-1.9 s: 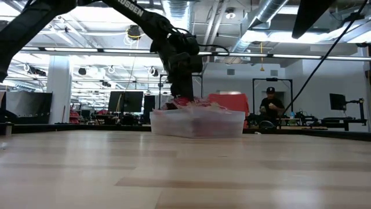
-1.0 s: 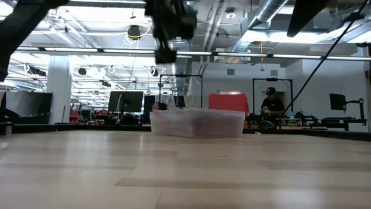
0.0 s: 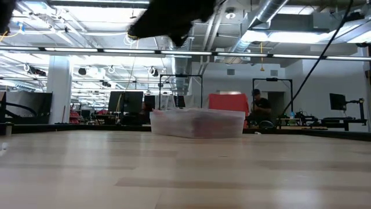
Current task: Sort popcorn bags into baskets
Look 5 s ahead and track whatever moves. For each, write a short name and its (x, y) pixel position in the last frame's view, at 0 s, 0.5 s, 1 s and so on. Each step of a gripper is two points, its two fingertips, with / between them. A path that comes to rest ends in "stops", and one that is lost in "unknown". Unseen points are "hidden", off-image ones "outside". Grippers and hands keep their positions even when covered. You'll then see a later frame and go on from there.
red popcorn bag in clear wrapper: hidden hidden hidden hidden (68, 149) (68, 149) (68, 149) (69, 150) (73, 151) (72, 143) (67, 127)
robot's left gripper: outside outside outside outside outside (54, 114)/(31, 94) (56, 151)/(28, 136) (48, 151)/(11, 126) (33, 162)/outside (36, 159)/outside (23, 152)/(14, 143)
robot's right gripper: (138, 23)/(138, 24) outside outside (76, 132)/(76, 132) (119, 31)/(119, 32) (67, 43)/(68, 43) (41, 79)/(42, 79) (54, 86)/(56, 86) (10, 146)/(13, 146) (57, 150)/(59, 149) (79, 112)/(81, 112)

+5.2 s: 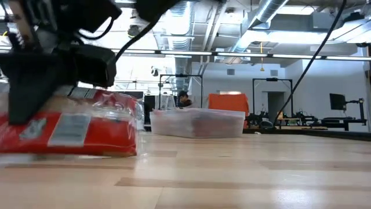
red popcorn bag in clear wrapper: (65, 121) (155, 52) (179, 72) (184, 93) (184, 109) (185, 117) stops
robot's left gripper: (24, 126)/(23, 123) (150, 53)/(150, 51) (180, 72)/(181, 71) (182, 94)/(183, 93) (182, 103)/(185, 97) (172, 84)/(179, 75) (169, 1)/outside outside outside outside outside
robot's right gripper: (134, 33)/(136, 34) outside outside outside outside outside outside outside outside (311, 16)/(310, 16) (305, 28)/(305, 29)

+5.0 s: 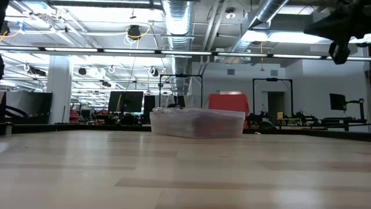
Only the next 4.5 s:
robot's left gripper: outside outside outside outside outside outside (52, 9)/outside (49, 33)/outside stops
robot's right gripper: (305, 28)/(305, 29) (304, 32)/(304, 34) (308, 10)/(308, 12) (310, 14)/(310, 15) (296, 47)/(295, 50) (298, 49)/(297, 52) stops

